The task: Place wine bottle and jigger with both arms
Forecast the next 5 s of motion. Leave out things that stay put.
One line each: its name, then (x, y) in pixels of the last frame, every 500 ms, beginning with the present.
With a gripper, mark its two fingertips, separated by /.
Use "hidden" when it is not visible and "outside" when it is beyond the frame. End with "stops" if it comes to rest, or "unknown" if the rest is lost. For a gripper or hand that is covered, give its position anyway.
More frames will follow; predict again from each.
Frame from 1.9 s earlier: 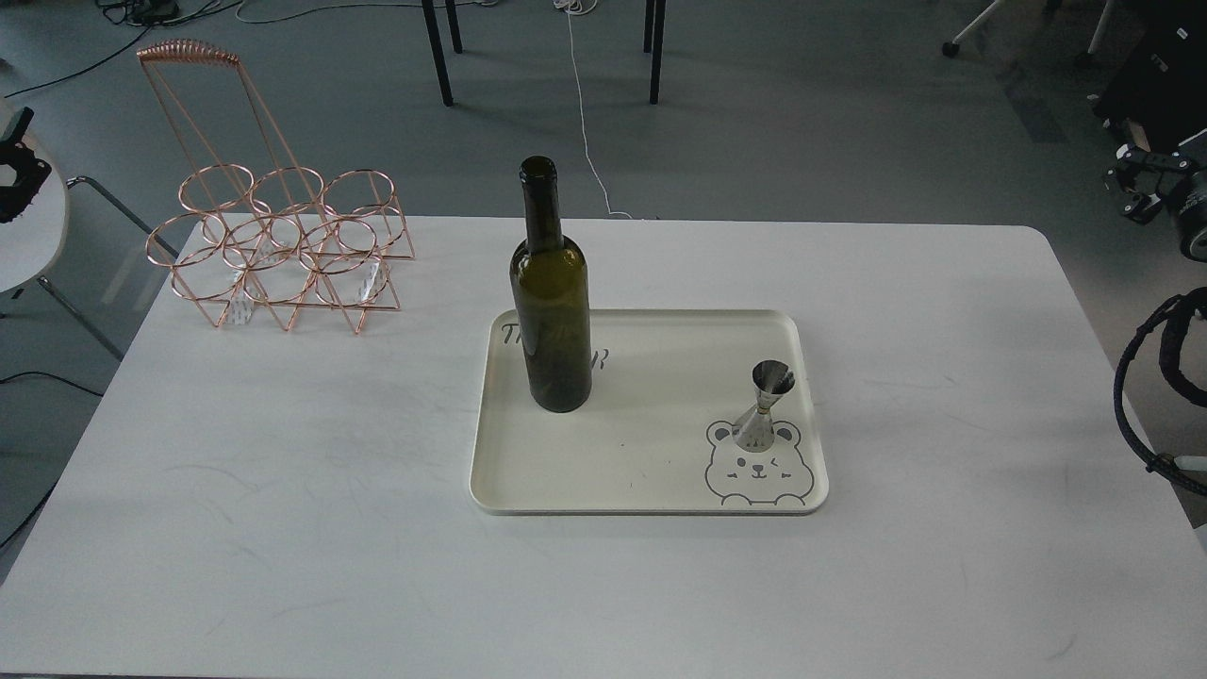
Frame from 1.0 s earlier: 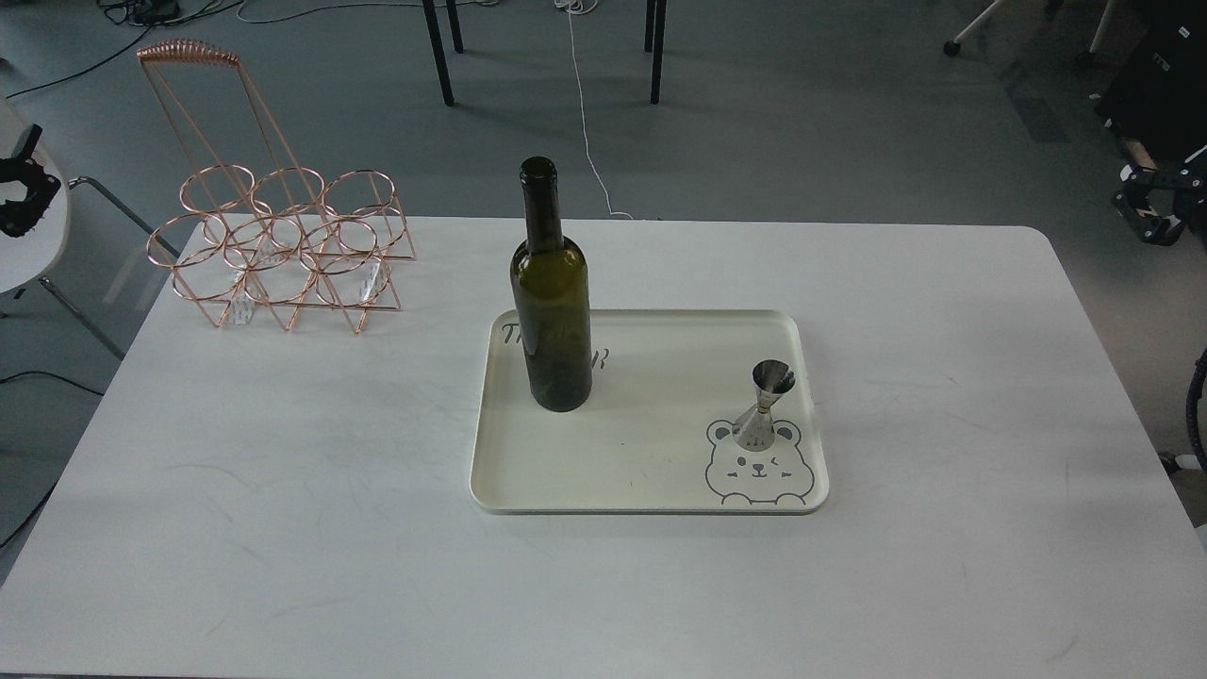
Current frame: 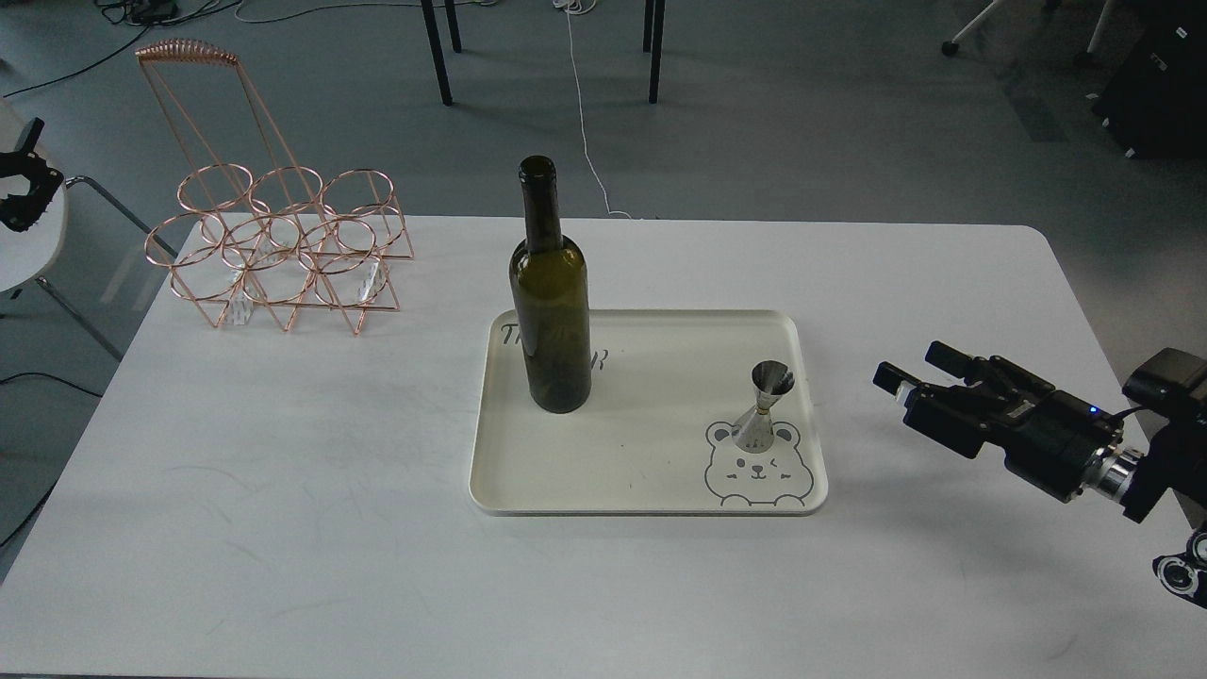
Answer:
steel jigger: (764, 405) (764, 405) (764, 405) (764, 405) (757, 404) (754, 405) (813, 351) (943, 360) (993, 388) (986, 394) (983, 398)
robot's left gripper: outside/(36, 122) outside/(40, 124) outside/(16, 120) outside/(2, 121) outside outside outside outside outside outside outside
robot's right gripper: (882, 367)/(930, 349) (777, 418)/(818, 383) (727, 404)/(754, 374) (746, 409)/(761, 392) (747, 410)/(756, 399) (749, 406)/(750, 405) (805, 349)/(806, 348) (957, 342)/(958, 341) (976, 385)/(982, 383) (968, 395)/(996, 388) (1077, 433)/(1123, 424)

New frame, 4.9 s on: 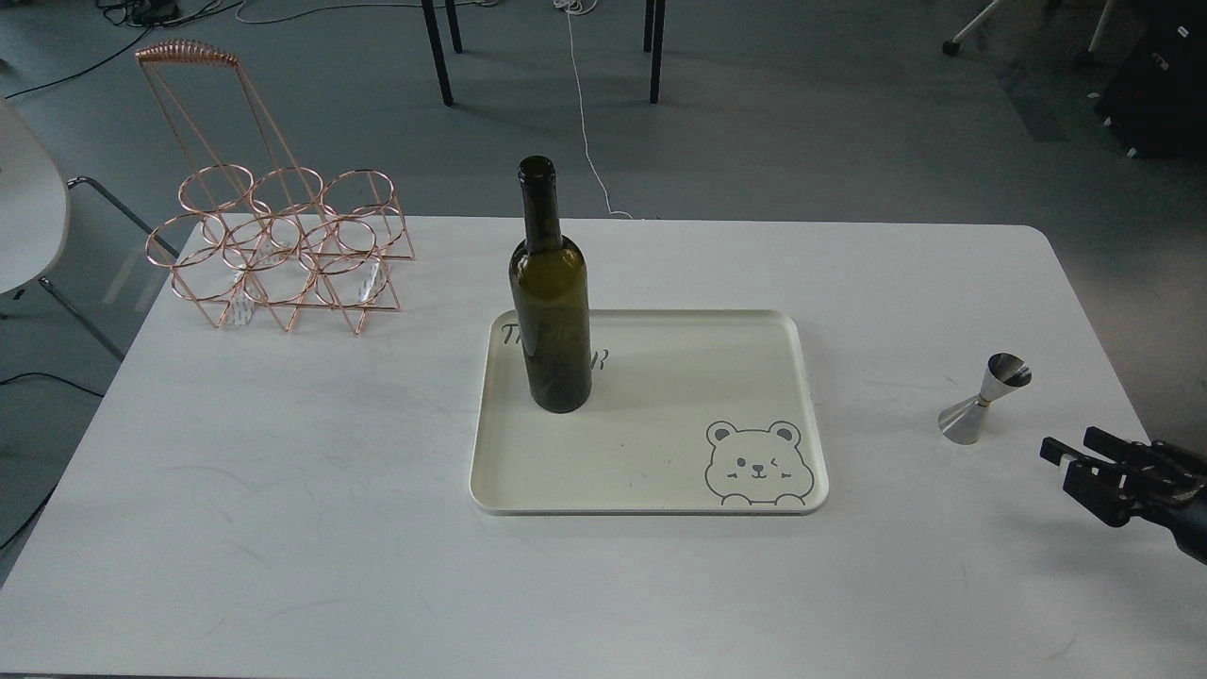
dark green wine bottle: (551, 300) (551, 300) (551, 300) (551, 300) (551, 300) (553, 301) (501, 221) (390, 123) (314, 109) (299, 134) (317, 181)
robot's left gripper: outside outside (281, 54)/(270, 120) (471, 238)/(416, 202) (576, 251)/(520, 209) (585, 220)/(570, 210) (534, 122)/(524, 116) outside outside (274, 4)/(262, 0) (314, 69)/(283, 62)
robot's right gripper: (1044, 444)/(1087, 434) outside outside outside outside stops

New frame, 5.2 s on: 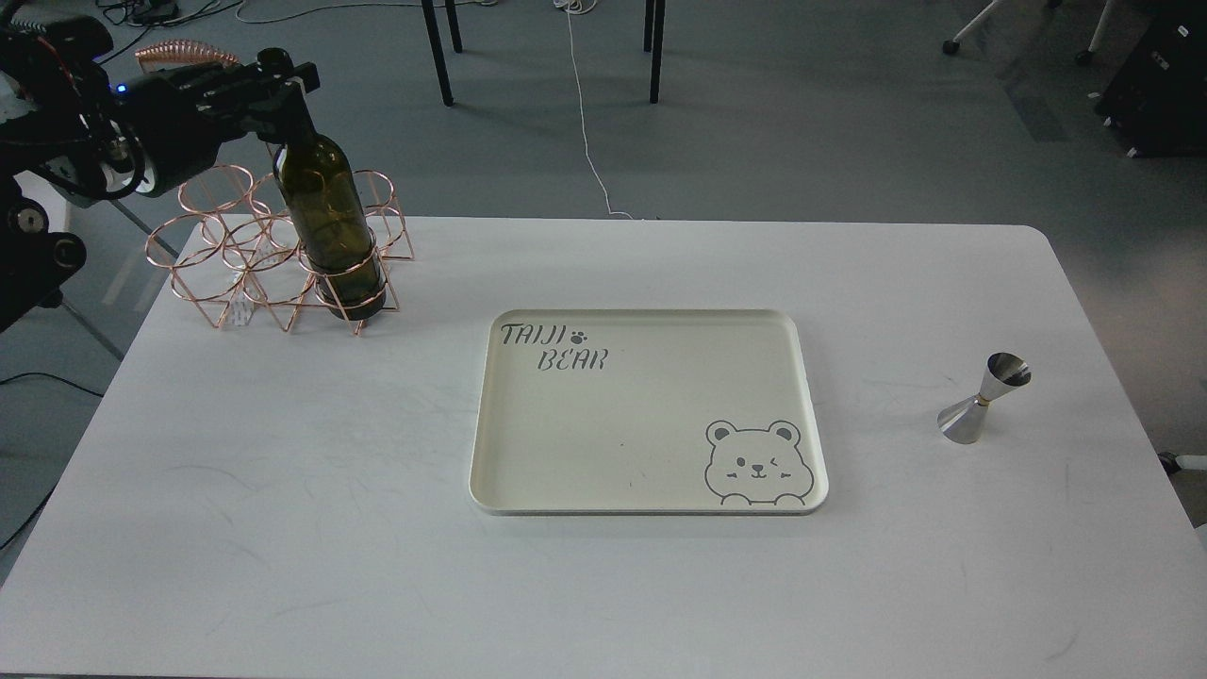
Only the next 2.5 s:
robot's left gripper: (320, 86)/(284, 79) (324, 67)/(257, 65) outside/(122, 2) outside/(97, 54) (46, 54)/(152, 115) unknown
robot's right gripper: outside outside outside outside outside/(1143, 112) unknown

